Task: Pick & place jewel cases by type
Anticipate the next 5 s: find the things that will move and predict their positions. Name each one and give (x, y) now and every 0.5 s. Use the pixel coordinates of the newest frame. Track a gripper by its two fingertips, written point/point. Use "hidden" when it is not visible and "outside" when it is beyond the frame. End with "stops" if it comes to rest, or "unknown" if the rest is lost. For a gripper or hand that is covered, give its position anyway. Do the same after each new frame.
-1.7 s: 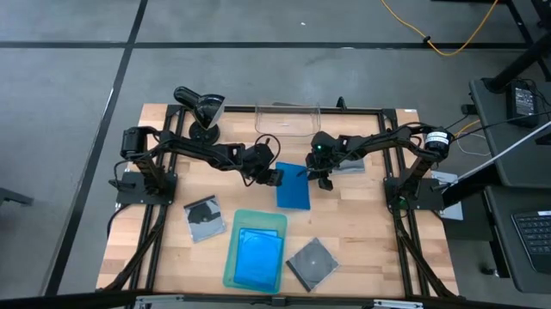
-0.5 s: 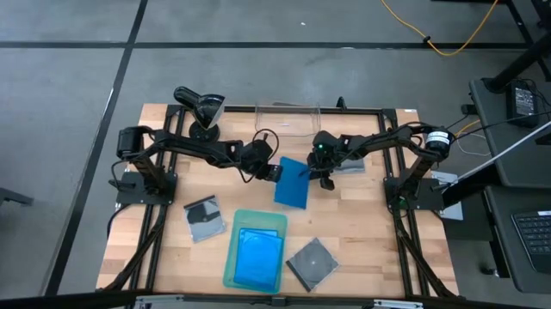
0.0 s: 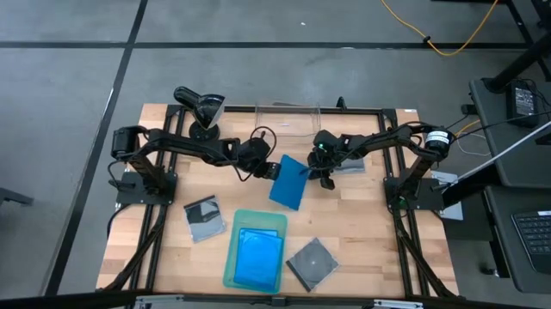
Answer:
robot's left gripper: (278, 176)/(278, 176) (277, 173)/(277, 173) (279, 169)/(279, 169) (284, 164)/(284, 164) (265, 167)/(265, 167) (256, 164)/(261, 167) (259, 168)/(259, 168) (260, 170)/(263, 172) (258, 166)/(264, 172) (262, 173)/(268, 178) (271, 179)/(277, 184)
robot's right gripper: (312, 181)/(312, 181) (312, 181)/(312, 181) (311, 181)/(311, 181) (311, 180)/(311, 180) (310, 181)/(310, 181) (310, 189)/(310, 189) (309, 191)/(309, 191) (307, 189)/(307, 189) stops

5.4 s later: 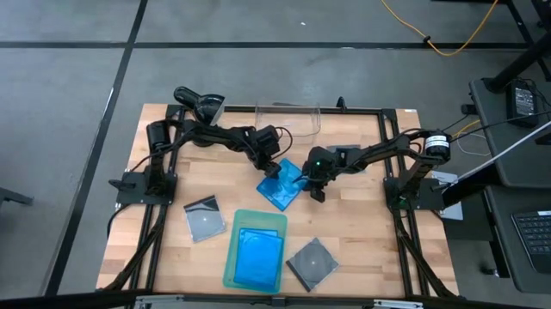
blue plastic disc case: (283, 184) (287, 179) (292, 180) (291, 184) (288, 187) (290, 173) (294, 154) (301, 145) (304, 150) (296, 139) (287, 124)
robot's left gripper: (274, 178)/(280, 183) (286, 169)/(292, 175) (301, 170)/(306, 177) (295, 173)/(298, 177) (292, 175)/(293, 175) (293, 162)/(293, 162) (292, 142)/(292, 142) (289, 131)/(289, 131) (290, 142)/(290, 142) (289, 151)/(289, 151) (277, 134)/(277, 134)
robot's right gripper: (304, 189)/(304, 188) (304, 189)/(304, 189) (306, 189)/(306, 189) (306, 193)/(306, 192) (315, 188)/(315, 188) (322, 178)/(322, 178) stops

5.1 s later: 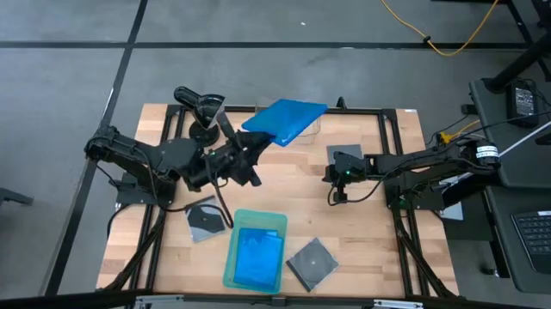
blue plastic disc case: (285, 121) (282, 118) (289, 128) (296, 146) (282, 196) (268, 235) (261, 255) (259, 260) (259, 257) (258, 257) (252, 260)
robot's left gripper: (275, 133)/(275, 133) (272, 131)/(272, 132) (274, 133)/(275, 134) (277, 141)/(278, 141) (274, 185)/(275, 185) (255, 222)/(255, 223) (254, 246)/(254, 246) (253, 244)/(254, 244) (256, 242)/(257, 242) (257, 246)/(263, 247) (243, 259)/(255, 261)

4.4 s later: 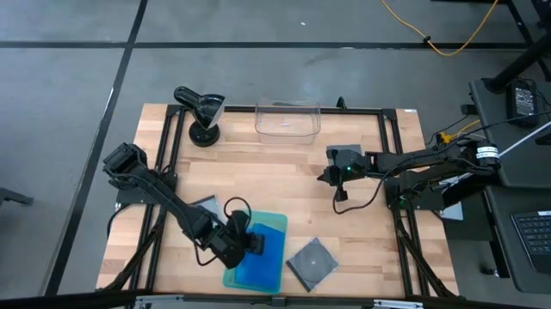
blue plastic disc case: (259, 256) (253, 259) (247, 263) (245, 262) (246, 251) (250, 256) (252, 253) (254, 246) (256, 239) (261, 237) (261, 235)
robot's left gripper: (259, 242)/(262, 243) (246, 257)/(257, 259) (236, 260)/(249, 263) (239, 247)/(251, 252) (243, 240)/(254, 246) (252, 237)/(260, 245) (245, 228)/(252, 238) (256, 229)/(262, 240) (261, 222)/(266, 232) (268, 222)/(272, 234) (271, 221)/(276, 232)
robot's right gripper: (318, 179)/(318, 179) (318, 179)/(318, 179) (318, 180)/(318, 180) (318, 181)/(317, 181) (316, 180)/(316, 180) (315, 176)/(315, 176) (316, 176)/(315, 175) (309, 186)/(309, 186) (297, 203)/(297, 203) (280, 212)/(280, 212) (282, 222)/(282, 222)

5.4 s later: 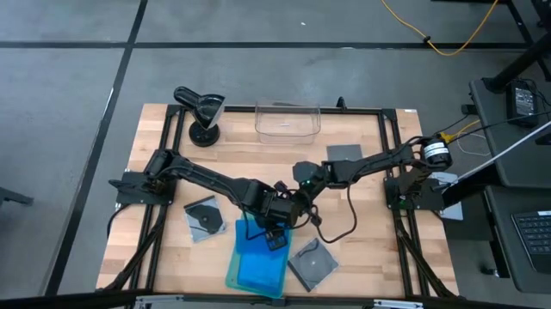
blue plastic disc case: (262, 235) (262, 234) (263, 233) (262, 233) (259, 239) (256, 249) (253, 259) stops
robot's left gripper: (273, 222)/(278, 233) (275, 220)/(280, 231) (275, 217)/(281, 228) (276, 212)/(282, 222) (269, 211)/(276, 221) (271, 214)/(277, 225) (286, 214)/(291, 224) (284, 203)/(291, 213) (261, 208)/(268, 218) (250, 252)/(251, 254) (267, 282)/(267, 282)
robot's right gripper: (281, 223)/(281, 223) (284, 224)/(284, 224) (285, 226)/(285, 226) (285, 226)/(285, 226) (280, 221)/(280, 221) (279, 214)/(279, 214) (286, 214)/(286, 214) (287, 215)/(287, 215) (293, 206)/(293, 206) (293, 213)/(293, 212) (294, 211)/(293, 210)

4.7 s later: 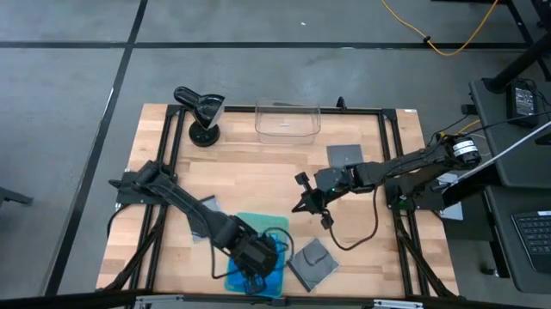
blue plastic disc case: (254, 262) (254, 262) (254, 262) (260, 246) stops
black CD jewel case: (346, 159) (346, 159) (346, 159) (346, 159) (346, 159) (346, 159) (346, 159) (346, 159) (344, 161) (334, 173) (323, 185)
robot's left gripper: (256, 269)/(256, 269) (270, 284)/(270, 284) (266, 288)/(266, 288) (273, 273)/(273, 273) (274, 267)/(274, 267) (286, 231)/(286, 231) (294, 177)/(294, 177) (300, 140)/(300, 140) (318, 132)/(318, 132) (317, 133)/(317, 133) (293, 147)/(293, 148)
robot's right gripper: (293, 211)/(293, 211) (295, 210)/(295, 210) (298, 211)/(298, 210) (299, 212)/(299, 211) (299, 211)/(299, 211) (308, 175)/(308, 175) (334, 145)/(334, 143) (347, 135)/(348, 134) (351, 148)/(351, 148) (342, 160)/(342, 160) (329, 177)/(329, 176)

